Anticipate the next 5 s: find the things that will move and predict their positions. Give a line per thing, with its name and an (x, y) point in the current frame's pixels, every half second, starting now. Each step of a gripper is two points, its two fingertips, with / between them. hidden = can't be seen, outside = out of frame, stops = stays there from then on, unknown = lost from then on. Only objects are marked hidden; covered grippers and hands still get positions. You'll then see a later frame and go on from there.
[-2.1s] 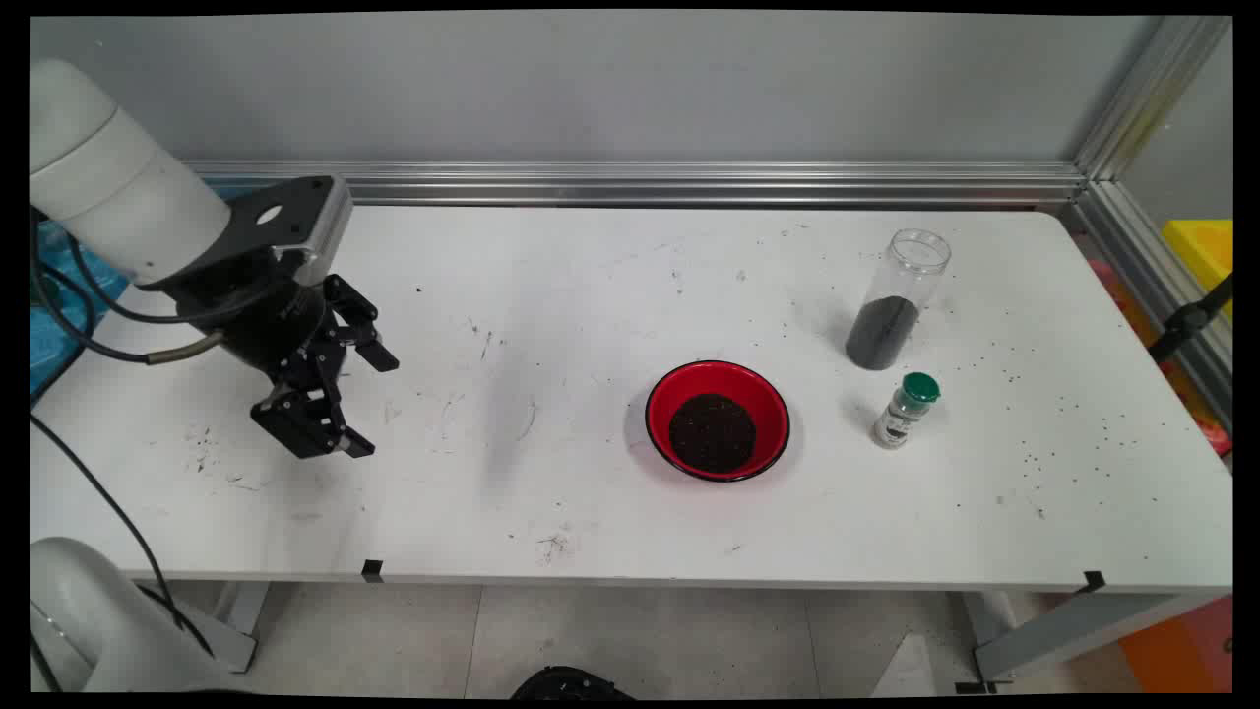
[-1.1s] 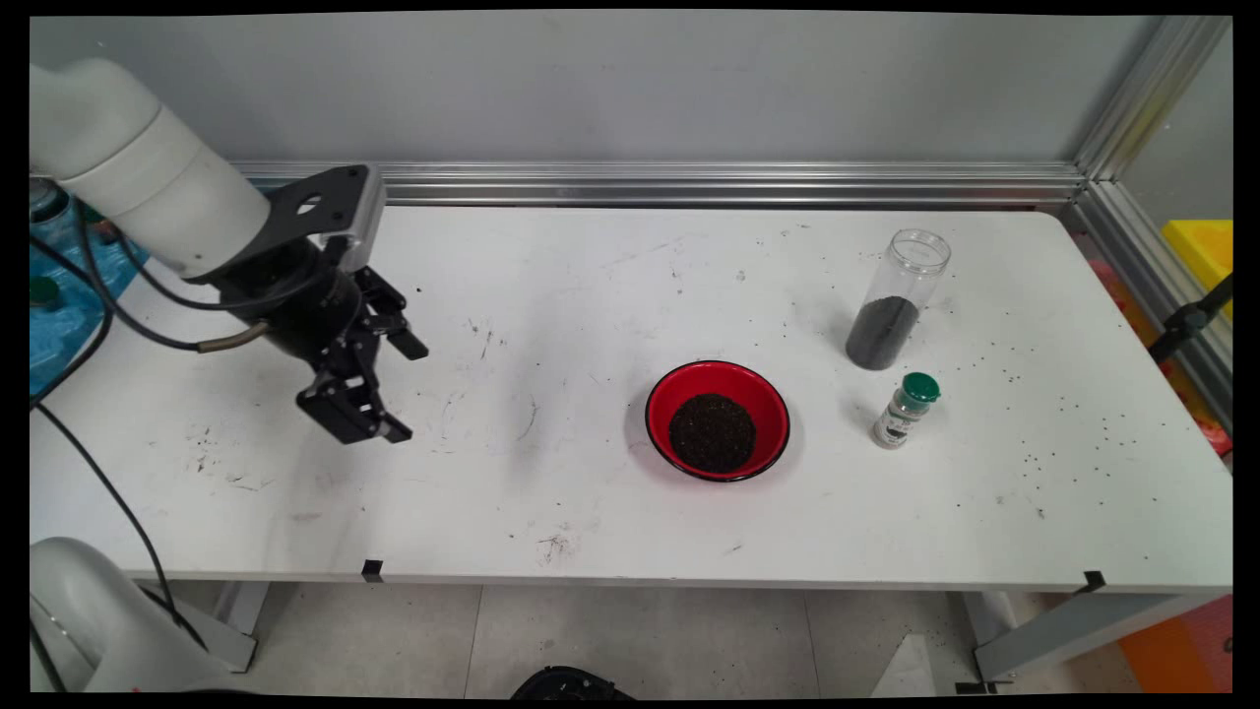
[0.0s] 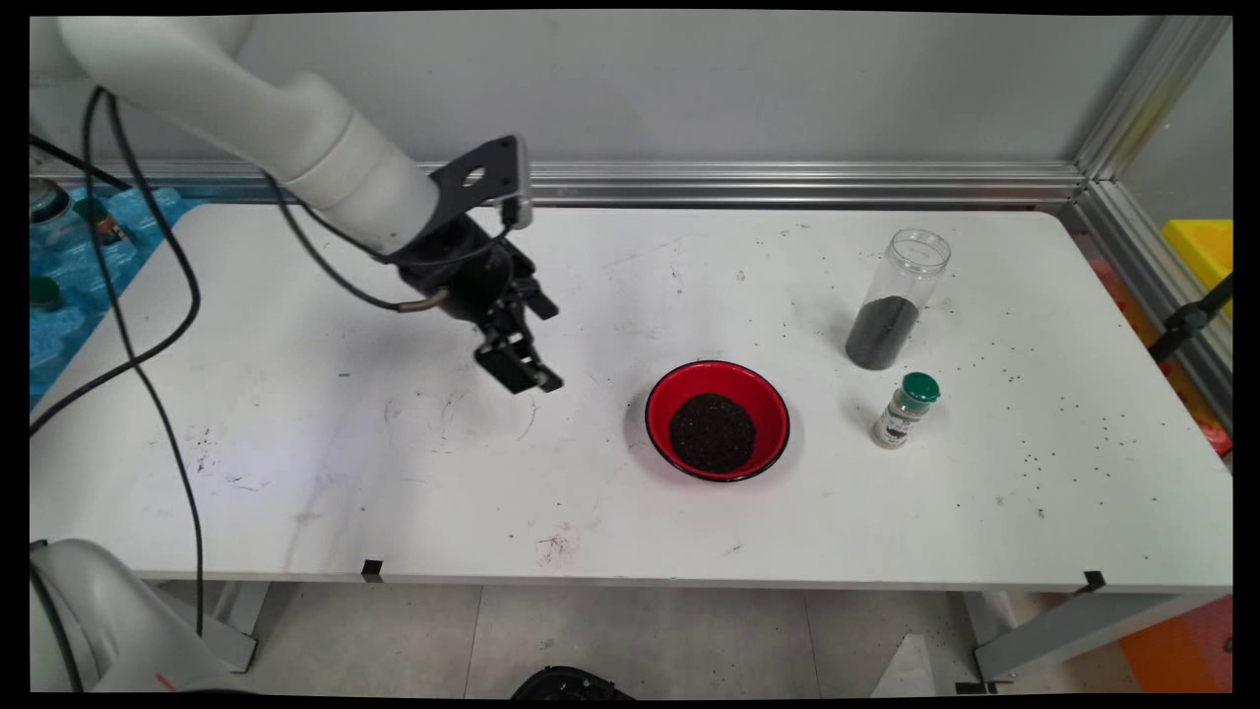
black robot gripper: (559, 384)/(555, 311) (613, 365)/(605, 296) (679, 347)/(664, 282) (737, 335)/(718, 273) (779, 328)/(757, 268) (812, 325)/(791, 268) (841, 328)/(819, 271) (867, 331)/(844, 277) (884, 335)/(862, 283) (893, 339)/(872, 287) (897, 340)/(876, 289)

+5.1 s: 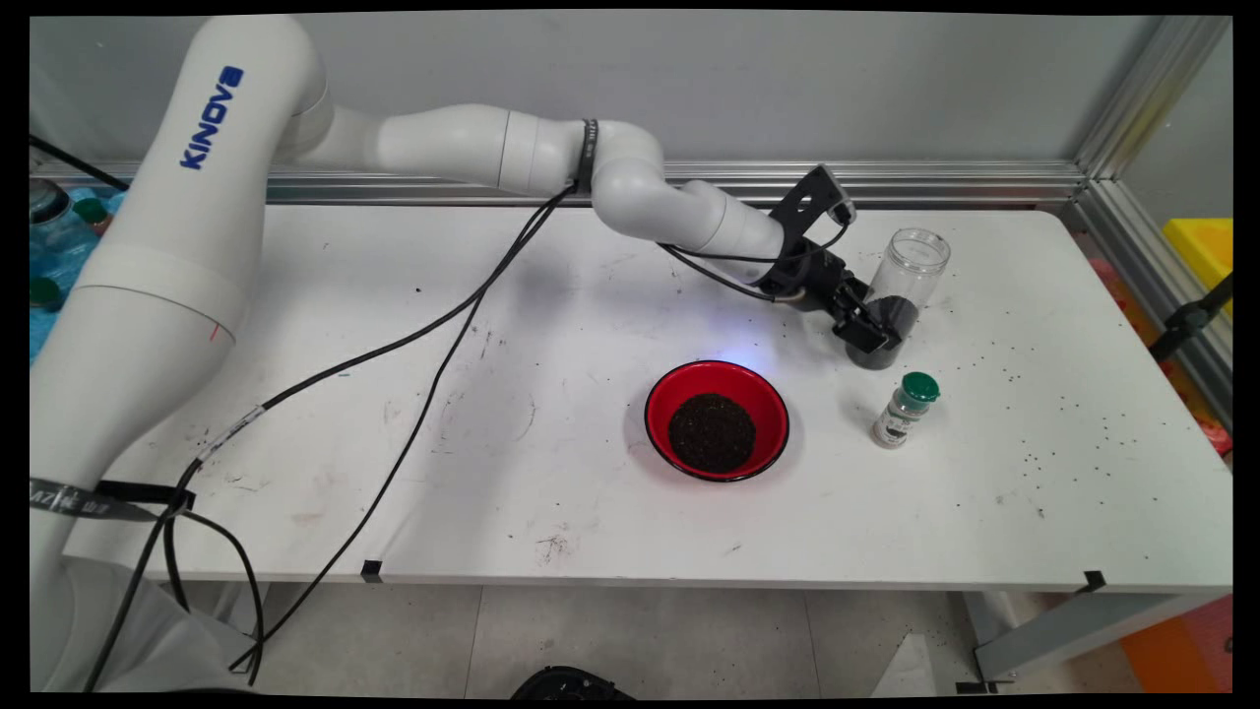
clear jar with dark granules: (898, 299) (898, 299) (901, 299) (900, 303) (906, 291) (911, 258) (903, 234) (882, 218) (854, 207) (825, 197) (803, 195)
black robot gripper: (898, 341)/(876, 289) (900, 343)/(880, 293) (903, 338)/(887, 302) (904, 340)/(888, 305) (910, 329)/(894, 293) (915, 301)/(897, 264) (904, 277)/(888, 240) (881, 262)/(866, 224) (849, 253)/(837, 212) (818, 243)/(807, 201) (793, 243)/(788, 196)

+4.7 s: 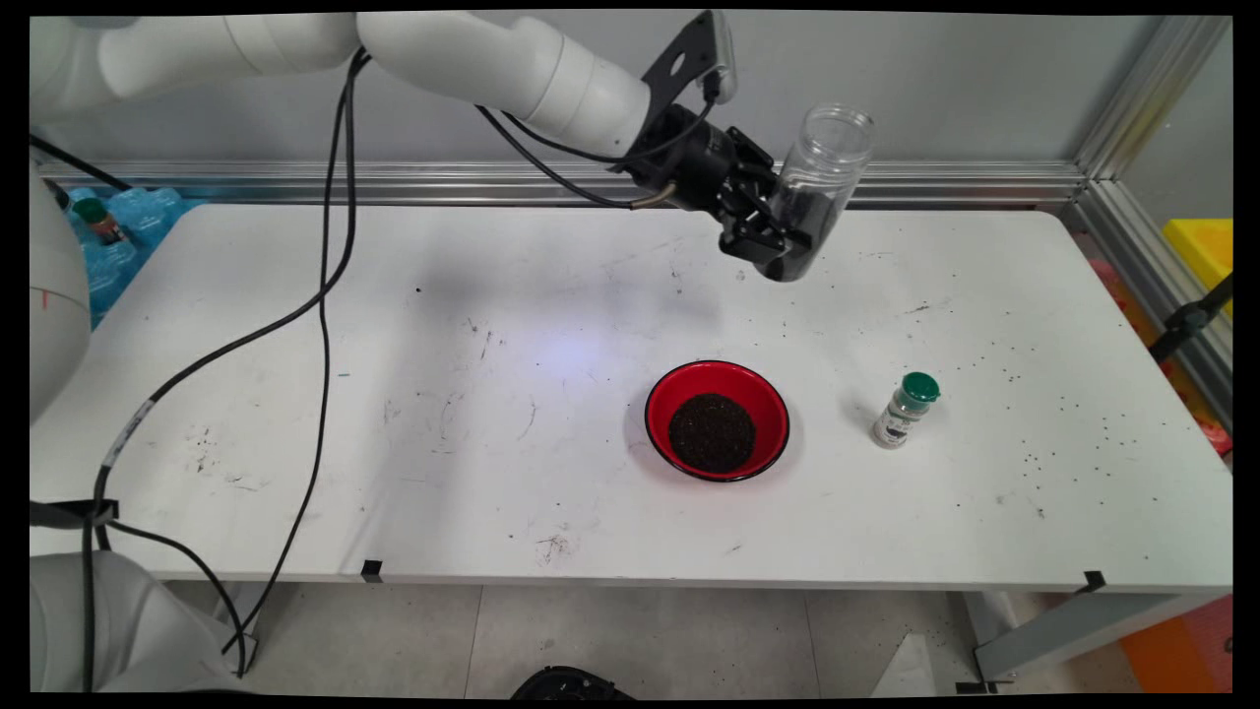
clear jar with dark granules: (815, 193) (796, 196) (778, 199) (772, 232) (761, 264) (743, 292) (730, 310) (720, 321) (713, 325) (712, 322) (714, 312)
black robot gripper: (807, 240)/(797, 197) (785, 244)/(783, 196) (764, 248)/(768, 195) (753, 275)/(764, 217) (734, 301)/(755, 240) (704, 319)/(742, 261) (688, 317)/(741, 273) (684, 310)/(739, 279) (687, 302)/(737, 282) (693, 292)/(740, 280) (703, 282)/(744, 269)

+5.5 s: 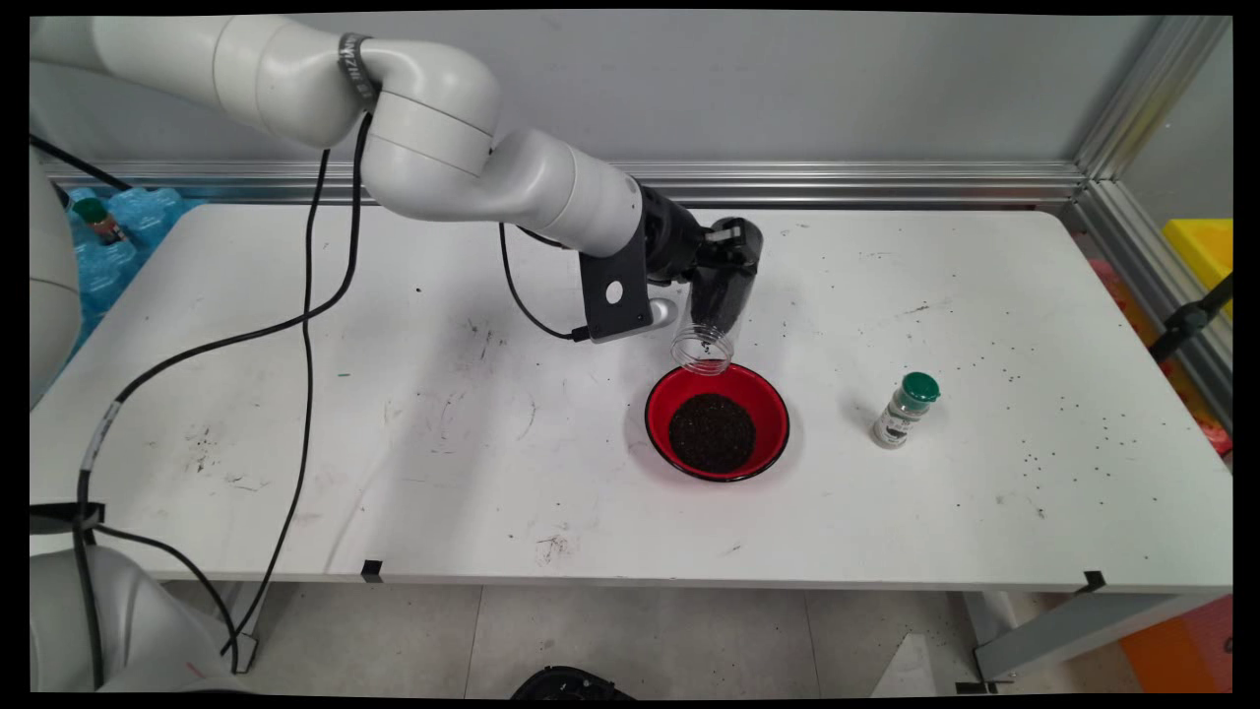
clear jar with dark granules: (717, 301) (726, 292) (736, 285) (742, 281) (745, 278) (748, 277) (752, 278) (756, 278) stops
black robot gripper: (715, 272)/(748, 258) (729, 265)/(752, 246) (744, 262)/(761, 238) (755, 261)/(771, 234) (761, 259)/(779, 232) (766, 259)/(785, 234) (772, 260)/(792, 237) stops

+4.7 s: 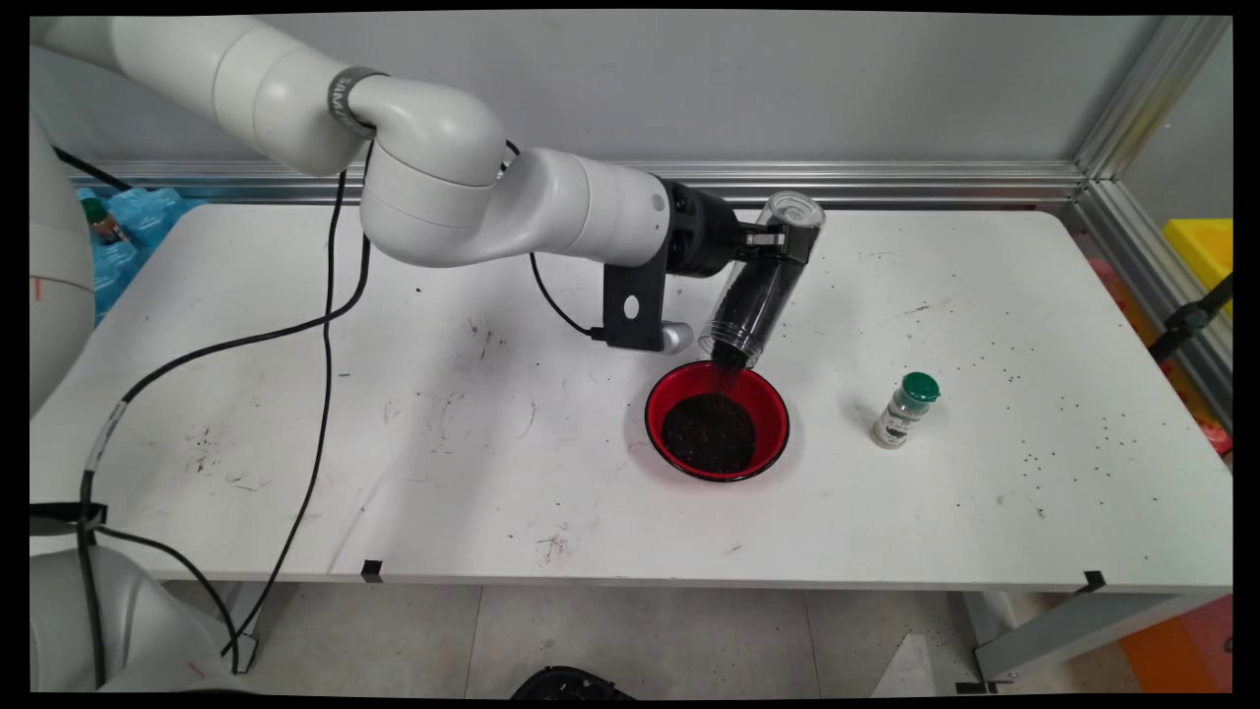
clear jar with dark granules: (762, 282) (760, 284) (753, 289) (749, 298) (751, 313) (754, 323) (764, 315) (788, 296) (820, 273) (845, 256) (867, 249)
black robot gripper: (784, 264)/(803, 242) (775, 266)/(796, 242) (760, 268)/(787, 242) (744, 277)/(781, 249) (732, 294)/(780, 265) (723, 309)/(779, 277) (724, 319)/(778, 276) (748, 321)/(784, 266) (783, 315)/(800, 256) (816, 304)/(822, 249) (845, 297)/(844, 248)

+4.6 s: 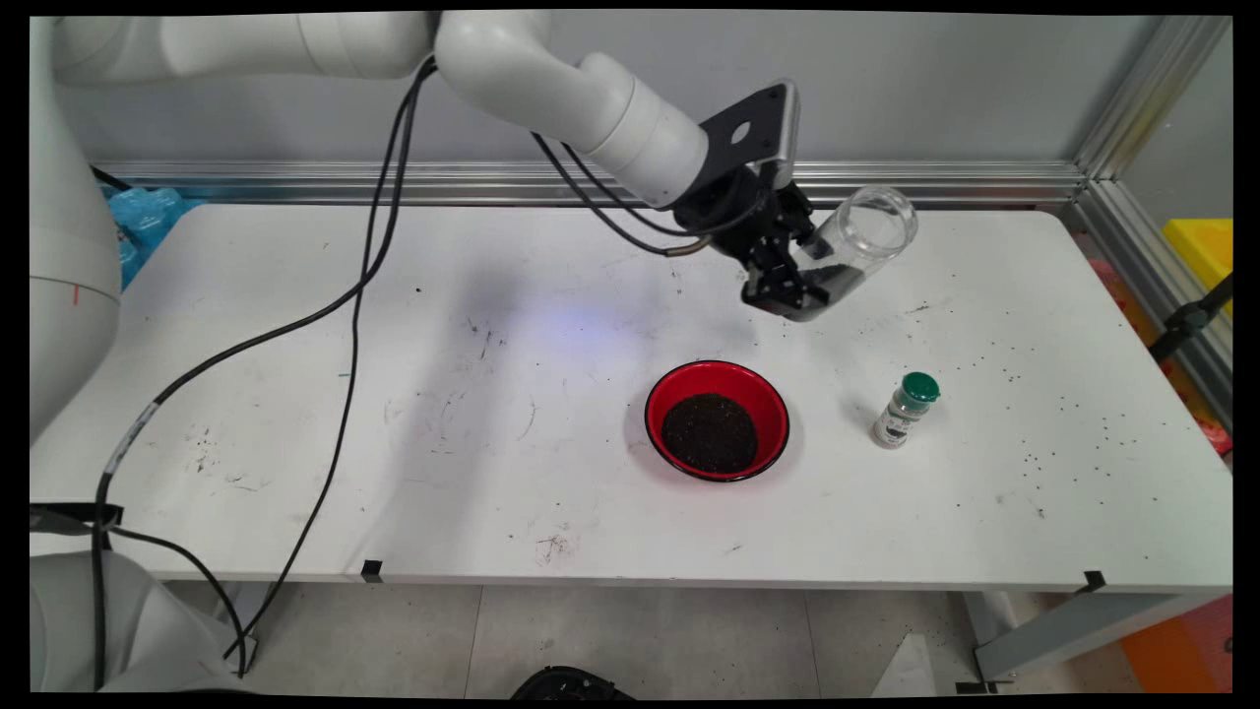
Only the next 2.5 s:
clear jar with dark granules: (850, 252) (871, 248) (892, 244) (904, 251) (912, 266) (919, 281)
black robot gripper: (823, 301)/(827, 248) (851, 296)/(848, 248) (879, 290)/(870, 248) (896, 295)/(883, 256) (905, 306)/(890, 269) (915, 318)/(897, 283)

